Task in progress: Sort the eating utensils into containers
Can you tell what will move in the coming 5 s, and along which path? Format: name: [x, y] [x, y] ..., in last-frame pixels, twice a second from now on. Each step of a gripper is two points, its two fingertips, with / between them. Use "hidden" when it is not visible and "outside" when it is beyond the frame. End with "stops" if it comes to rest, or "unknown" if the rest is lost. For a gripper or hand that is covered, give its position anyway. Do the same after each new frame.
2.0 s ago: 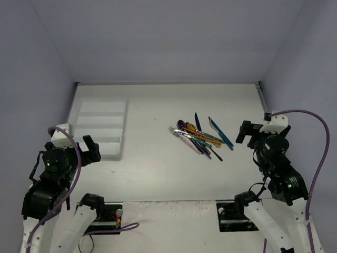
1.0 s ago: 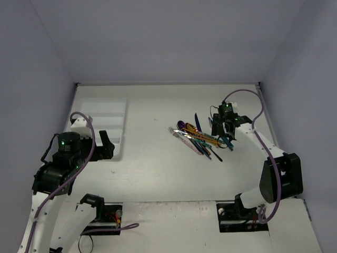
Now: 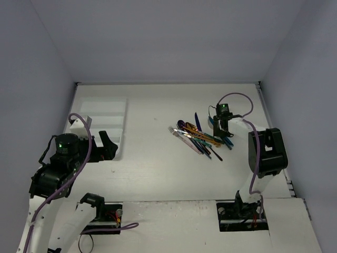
green-handled fork: [220, 134] [215, 131] [198, 115] [181, 124] [178, 126] [179, 129] hidden [180, 131] [179, 134] [144, 114] [109, 101]
robot's left gripper: [98, 146]/[117, 145] [100, 147]/[119, 145] [117, 130]/[131, 124] [163, 121]/[175, 117] [170, 118]/[178, 114] [173, 123]/[177, 122] [175, 123]/[177, 122] [177, 123]/[177, 122] [175, 126]/[175, 126] [145, 111]/[145, 111] [91, 93]/[91, 93]
robot's right gripper: [218, 136]/[222, 136] [216, 135]/[217, 135] [196, 116]/[196, 115] [179, 129]/[180, 128] [178, 130]/[179, 129] [179, 132]/[180, 131] [180, 132]/[181, 132] [182, 133]/[182, 133] [179, 136]/[183, 133] [196, 130]/[205, 126] [199, 131]/[210, 128]

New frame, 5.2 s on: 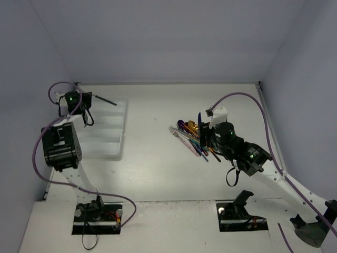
green-handled fork: [96, 96] [104, 102] [106, 108] stops
pink-handled fork: [183, 141] [183, 141] [183, 141] [183, 141] [182, 140] [180, 141] [176, 140] [169, 130] [167, 126] [142, 109] [108, 96]
robot's left gripper: [91, 93]/[91, 93] [97, 102]/[97, 99] [94, 101]/[94, 89] [121, 109]/[129, 99] [132, 138]/[145, 132] [131, 139]/[145, 134] [146, 141]/[156, 137] [162, 129]/[167, 127] [171, 122]/[171, 122] [142, 103]/[142, 103] [106, 95]/[106, 94]
robot's right gripper: [200, 133]/[210, 130] [203, 138]/[213, 136] [202, 139]/[213, 137] [198, 147]/[202, 145] [184, 147]/[189, 145] [182, 146]/[186, 144] [178, 149]/[178, 148] [171, 136]/[172, 135] [171, 135]/[172, 134] [179, 132]/[191, 128] [190, 136]/[203, 133]

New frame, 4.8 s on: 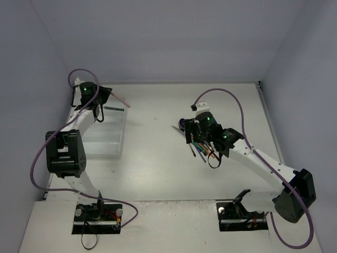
pink-handled fork: [110, 92] [104, 101] [105, 108] stops
black fork: [187, 140] [187, 140] [187, 140] [187, 140] [187, 140] [187, 140] [187, 140] [187, 140] [186, 141] [180, 141] [172, 139]
robot's left gripper: [112, 90]/[112, 90] [105, 100]/[106, 96] [98, 102]/[101, 90] [94, 103]/[104, 92] [135, 132]/[148, 128] [136, 135]/[149, 131] [139, 135]/[153, 132] stops
robot's right gripper: [187, 136]/[200, 132] [193, 136]/[206, 133] [197, 137]/[209, 134] [196, 141]/[206, 138] [192, 144]/[199, 141] [190, 139]/[192, 138] [190, 143]/[193, 142] [189, 143]/[191, 142] [186, 142]/[188, 142] [182, 138]/[182, 138] [173, 142]/[173, 142]

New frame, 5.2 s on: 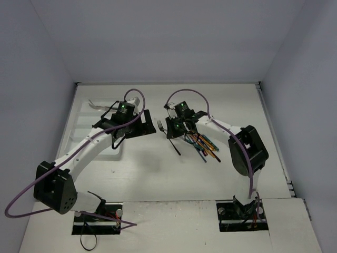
black fork: [168, 138] [165, 132] [161, 132] [155, 128] [142, 118] [108, 101] [105, 102] [106, 104] stops
robot's left gripper: [141, 134]/[154, 131] [142, 133]/[155, 129] [150, 125]/[158, 120] [155, 119]/[155, 119] [135, 108]/[135, 108] [96, 95]/[96, 95] [95, 101]/[97, 93] [90, 102]/[96, 90] [132, 123]/[146, 119] [138, 132]/[152, 130] [139, 131]/[152, 129]
robot's right gripper: [169, 138]/[169, 138] [164, 132]/[164, 132] [159, 131]/[159, 131] [159, 129]/[159, 129] [165, 124]/[173, 121] [190, 127]/[200, 125] [198, 128]/[210, 126] [202, 130]/[211, 128] [204, 139]/[206, 139] [205, 143]/[206, 143] [204, 144]/[205, 143]

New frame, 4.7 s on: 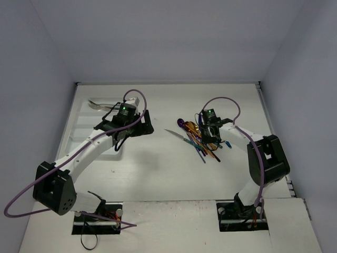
dark purple fork: [207, 147] [207, 147] [204, 147] [203, 147] [203, 147] [204, 146] [205, 145] [202, 139] [194, 132] [186, 127] [183, 124]
dark blue knife: [201, 129] [201, 129] hidden hidden hidden hidden hidden [208, 130] stops
robot's left gripper: [138, 132]/[152, 129] [139, 131]/[153, 129] [140, 132]/[154, 130] [142, 131]/[155, 129] [145, 132]/[159, 130] [147, 132]/[161, 131] [148, 132]/[161, 131] [148, 132]/[161, 131] [152, 128]/[165, 126] [167, 122]/[178, 119] [174, 120]/[182, 118]
robot's right gripper: [204, 143]/[205, 143] [204, 143]/[205, 143] [203, 142]/[203, 142] [201, 139]/[201, 139] [203, 145]/[204, 145] [204, 148]/[207, 148] [204, 147]/[207, 146] [203, 142]/[203, 142] [196, 133]/[196, 133] [185, 125]/[185, 125] [182, 124]/[182, 124]

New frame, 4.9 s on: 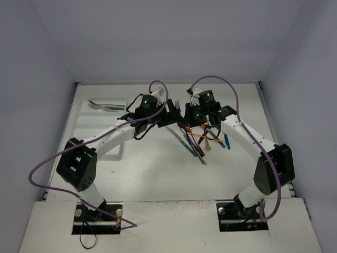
dark purple fork: [183, 124] [179, 125] [179, 125] [161, 113] [108, 94] [105, 102] [107, 105] stops
robot's left gripper: [174, 121]/[182, 119] [170, 110]/[177, 108] [172, 108]/[173, 108] [159, 101]/[159, 101] [95, 83]/[95, 83] [88, 98]/[89, 97] [81, 103]/[91, 94] [130, 113]/[144, 110] [142, 144]/[156, 140] [175, 148]/[189, 144] [177, 147]/[187, 144]
robot's right gripper: [182, 124]/[182, 124] [178, 127]/[178, 127] [178, 126]/[178, 126] [177, 124]/[186, 123] [189, 122]/[200, 121] [192, 126]/[203, 125] [193, 129]/[203, 128] [192, 142]/[198, 141] [186, 147]/[193, 145] [208, 134]/[217, 135] [208, 140]/[217, 141]

